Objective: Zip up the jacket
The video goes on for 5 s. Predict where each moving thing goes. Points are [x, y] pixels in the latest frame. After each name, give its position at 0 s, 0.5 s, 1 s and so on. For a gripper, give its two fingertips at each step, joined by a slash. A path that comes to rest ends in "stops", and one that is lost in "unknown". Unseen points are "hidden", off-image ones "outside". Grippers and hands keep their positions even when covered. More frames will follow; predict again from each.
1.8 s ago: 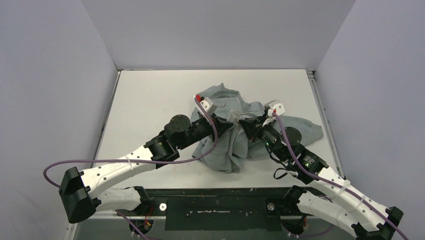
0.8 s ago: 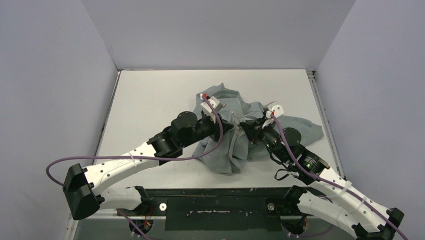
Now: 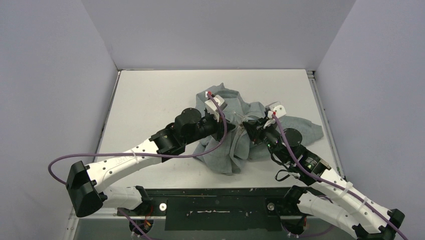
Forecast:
grey jacket: [244, 129] [244, 130] [244, 130] [244, 130] [244, 130] [240, 124] [233, 107] [220, 85] [218, 105] stops
robot's left gripper: [235, 125]/[235, 125] [237, 129]/[237, 129] [239, 133]/[239, 133] [237, 130]/[237, 130] [234, 129]/[234, 129] [206, 106]/[206, 106] [186, 47]/[187, 47] [182, 66]/[182, 66] [191, 133]/[191, 133] [193, 137]/[193, 137] [193, 138]/[193, 138]
robot's right gripper: [245, 124]/[245, 123] [246, 124]/[247, 123] [246, 124]/[247, 124] [245, 126]/[246, 125] [242, 126]/[243, 126] [241, 124]/[242, 124] [245, 41]/[246, 41] [232, 69]/[233, 68] [221, 153]/[222, 153] [222, 163]/[222, 163] [219, 160]/[224, 158]

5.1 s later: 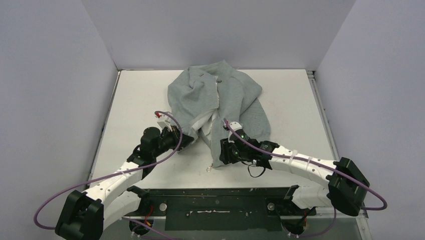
robot's right gripper: [220, 159]/[225, 157] [207, 160]/[216, 157] [208, 162]/[221, 160] [214, 170]/[228, 171] [210, 168]/[220, 170] [211, 166]/[218, 169] [211, 161]/[218, 164] [209, 162]/[216, 166] [207, 164]/[211, 171] [212, 163]/[216, 169] [214, 158]/[218, 164]

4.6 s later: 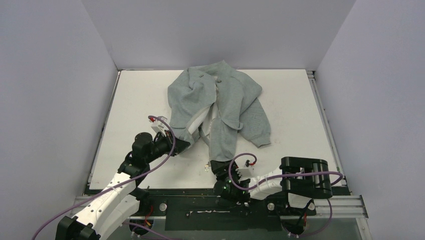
robot's left gripper: [190, 143]/[190, 143] [189, 143]/[189, 143] [189, 143]/[189, 143] [192, 144]/[192, 144] [201, 150]/[201, 150] [207, 153]/[207, 153] [212, 154]/[212, 154] stops
robot's right gripper: [213, 162]/[217, 168] [212, 157]/[216, 163] [207, 156]/[211, 161] [207, 159]/[208, 160] [214, 164]/[215, 165] [215, 165]/[216, 165] [212, 158]/[216, 159] [211, 155]/[214, 156] [210, 154]/[213, 155] [210, 155]/[213, 156] [212, 159]/[212, 159]

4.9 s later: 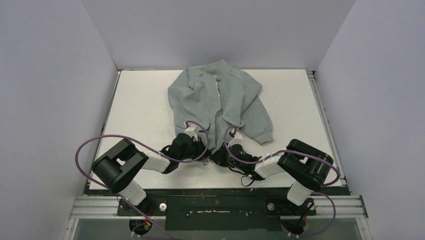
grey jacket: [218, 107] [219, 105] [218, 108] [215, 115] [211, 126] [210, 130] [210, 134] stops
robot's left gripper: [211, 153]/[211, 153] [203, 131]/[203, 131] [195, 113]/[195, 113] [193, 102]/[193, 103] [192, 96]/[192, 96] [203, 100]/[203, 100] [208, 108]/[208, 108] [210, 111]/[210, 111] stops
robot's right gripper: [211, 158]/[211, 158] [219, 157]/[219, 157] [221, 131]/[221, 131] [219, 117]/[219, 117] [225, 109]/[225, 108] [221, 110]/[221, 110] [225, 112]/[225, 111] stops

